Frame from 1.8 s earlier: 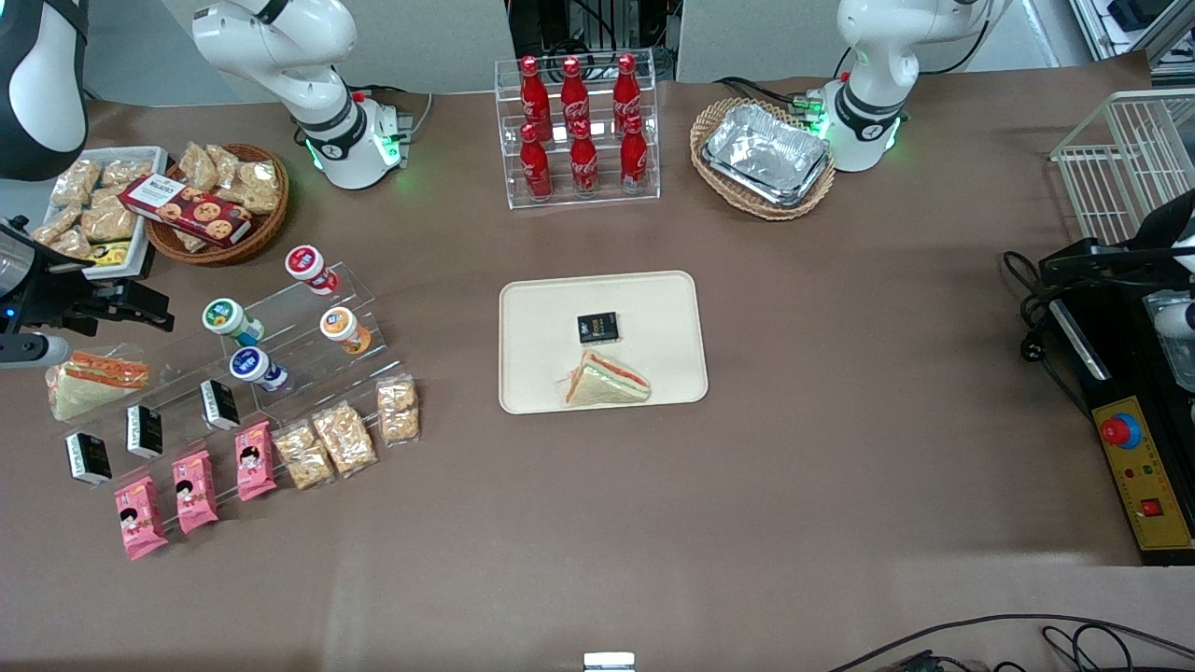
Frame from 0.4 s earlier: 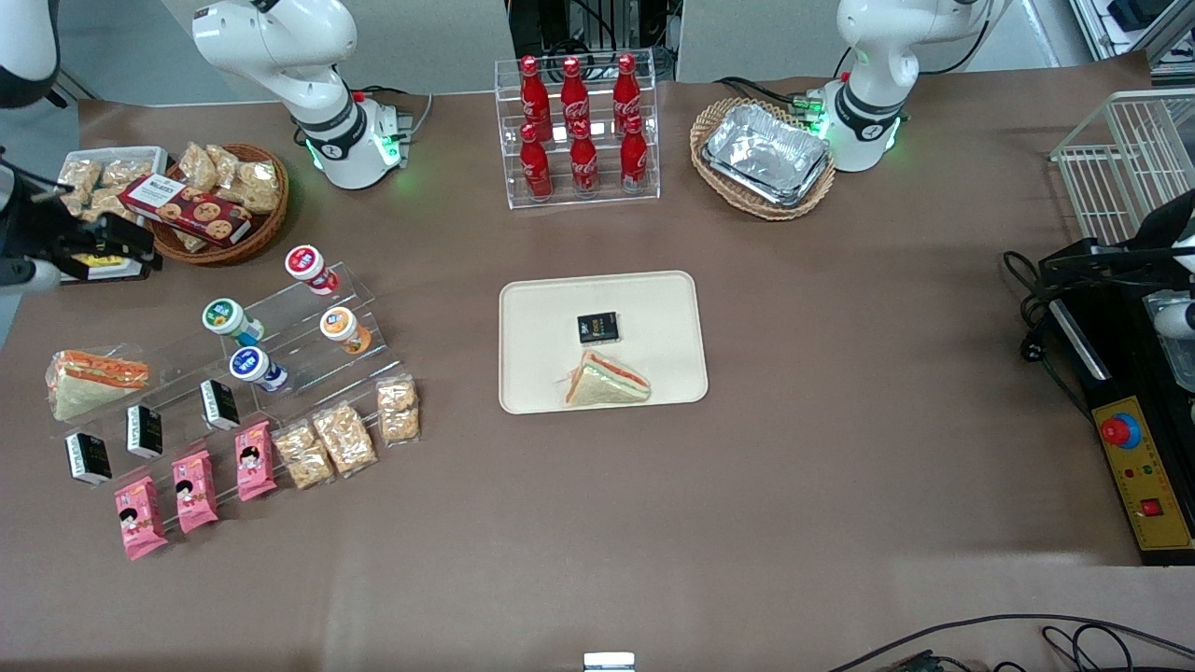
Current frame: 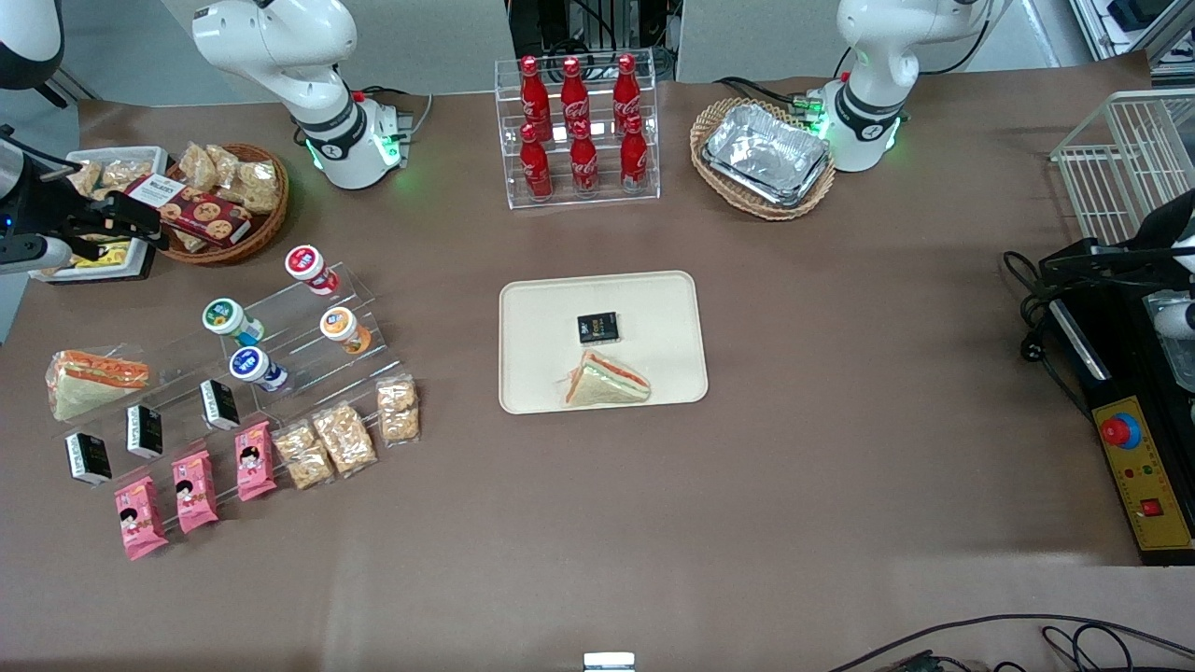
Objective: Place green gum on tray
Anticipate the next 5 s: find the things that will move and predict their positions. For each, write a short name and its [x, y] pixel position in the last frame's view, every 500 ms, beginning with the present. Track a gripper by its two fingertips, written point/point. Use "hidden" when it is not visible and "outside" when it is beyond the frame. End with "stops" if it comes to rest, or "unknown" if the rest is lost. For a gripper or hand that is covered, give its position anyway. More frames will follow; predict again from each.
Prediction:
green-lidded gum bottle: [233, 321] [233, 321] [233, 321] [233, 321] [233, 321] [233, 321] [233, 321] [233, 321] [235, 323] [213, 311] [172, 281]
gripper: [103, 255]/[167, 245] [106, 255]/[169, 245] [113, 259]/[175, 248] [147, 294]/[206, 285] [189, 316]/[243, 308] [200, 317]/[253, 310] [206, 318]/[258, 310] [208, 320]/[257, 312] [219, 322]/[251, 317] [209, 319]/[242, 314] [124, 267]/[163, 260]

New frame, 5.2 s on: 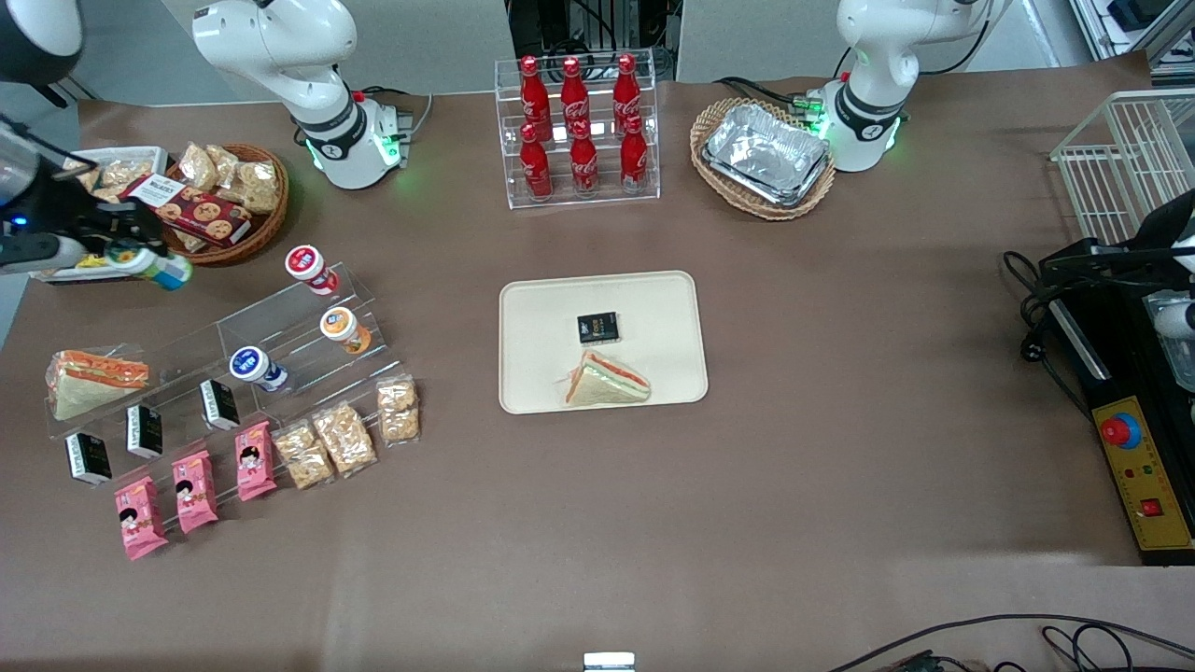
green-lidded gum bottle: [151, 265] [307, 241] [438, 248] [514, 292] [526, 313] stops
gripper: [128, 257]/[168, 251] [286, 229]/[325, 231] [425, 233]/[461, 240] [501, 282]/[531, 289] [514, 302]/[543, 309] [516, 315]/[543, 322] [518, 315]/[546, 323] [510, 310]/[552, 323] [510, 310]/[553, 323] [472, 304]/[520, 319] [333, 269]/[393, 280]

